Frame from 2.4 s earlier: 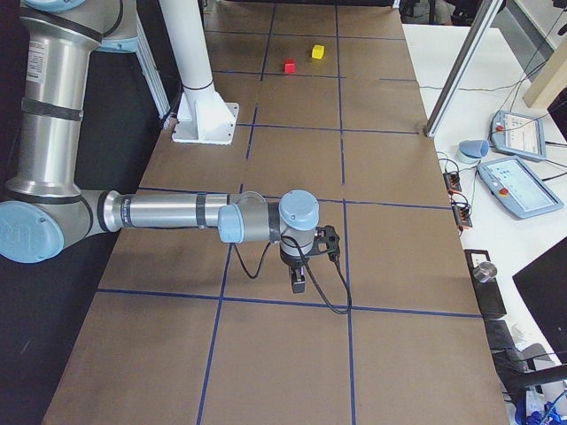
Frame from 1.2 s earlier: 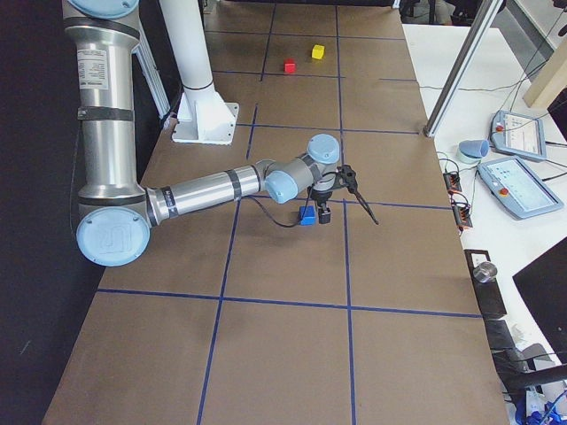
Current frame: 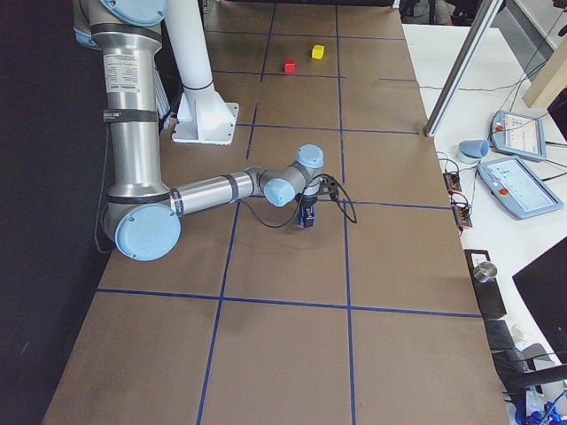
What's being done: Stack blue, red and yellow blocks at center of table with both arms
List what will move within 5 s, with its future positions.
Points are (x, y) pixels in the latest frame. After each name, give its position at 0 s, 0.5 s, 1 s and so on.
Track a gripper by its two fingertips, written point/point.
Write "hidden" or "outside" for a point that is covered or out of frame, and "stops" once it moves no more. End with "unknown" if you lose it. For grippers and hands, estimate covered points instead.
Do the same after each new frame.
blue block: (307, 215) (313, 201) (314, 178) (312, 151) (311, 124) stops
robot's left gripper: outside/(306, 2) outside/(306, 2) outside/(306, 2) outside/(306, 2) outside/(306, 2) outside/(306, 2) outside/(307, 2) outside/(308, 1) outside outside outside/(320, 2)
robot's right gripper: (303, 209)/(307, 227) (306, 204)/(309, 216) (313, 162)/(315, 172) (313, 128)/(313, 136) (310, 120)/(309, 127) (308, 122)/(307, 129) (309, 115)/(308, 128) (327, 109)/(328, 123) (353, 136)/(359, 153) (350, 188)/(362, 209) (296, 245)/(305, 272)

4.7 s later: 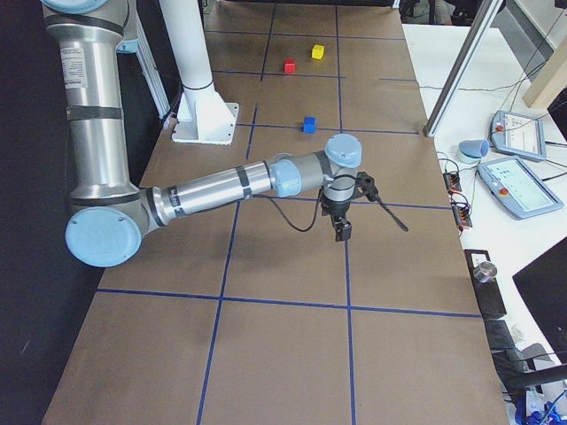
red block: (290, 66) (290, 66) (290, 66) (290, 66) (290, 66) (290, 66) (291, 68) (294, 73) (299, 82) (303, 94) (308, 106)
robot's left gripper: outside outside/(319, 5) (312, 15)/(310, 22) (297, 42)/(298, 50) (289, 58)/(291, 65) (287, 61)/(289, 70) (287, 64)/(289, 71) (290, 69)/(291, 75) (299, 83)/(299, 90) (309, 99)/(308, 106) (311, 107)/(310, 114)
robot's right gripper: (326, 217)/(338, 240) (283, 256)/(291, 284) (279, 259)/(286, 288) stops

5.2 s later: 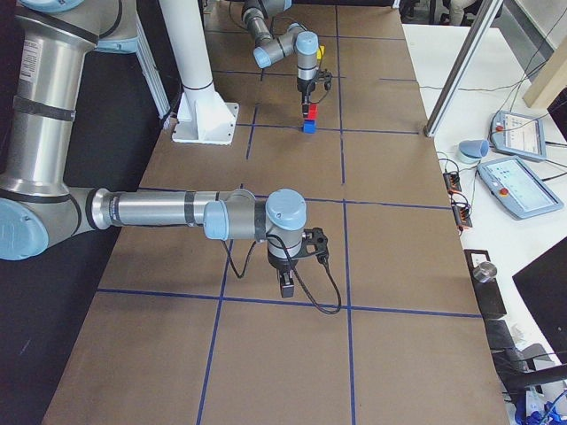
yellow block: (318, 52) (318, 52) (318, 52) (318, 52) (318, 52) (318, 52) (318, 52) (318, 52) (318, 52) (317, 52) (318, 65)
robot's left gripper: (309, 110)/(308, 117) (308, 112)/(307, 120) (308, 113)/(307, 120) (308, 109)/(308, 120) (317, 92)/(316, 103) (324, 53)/(319, 63) (321, 39)/(315, 47) (320, 42)/(314, 50) (322, 46)/(317, 54) (321, 51)/(318, 56) (326, 49)/(324, 54)

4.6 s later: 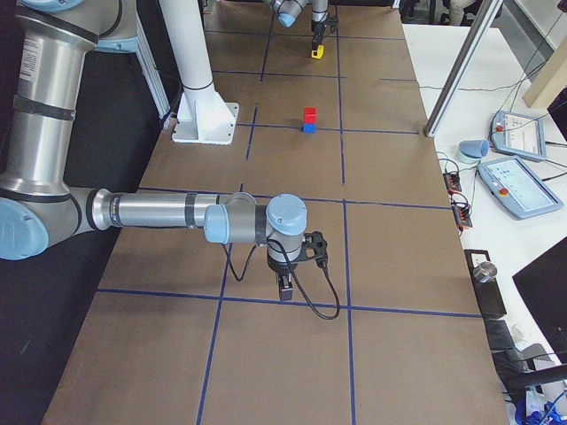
yellow block: (317, 52) (318, 67) (318, 81) (319, 96) (315, 100) (312, 104) stops
robot's left gripper: (321, 51)/(318, 56) (327, 50)/(326, 55) (324, 70)/(324, 76) (319, 93)/(321, 100) (310, 103)/(311, 110) (310, 104)/(310, 111) (310, 103)/(311, 111) (310, 103)/(311, 112) (319, 89)/(320, 101) (327, 55)/(324, 65) (330, 12)/(325, 19)

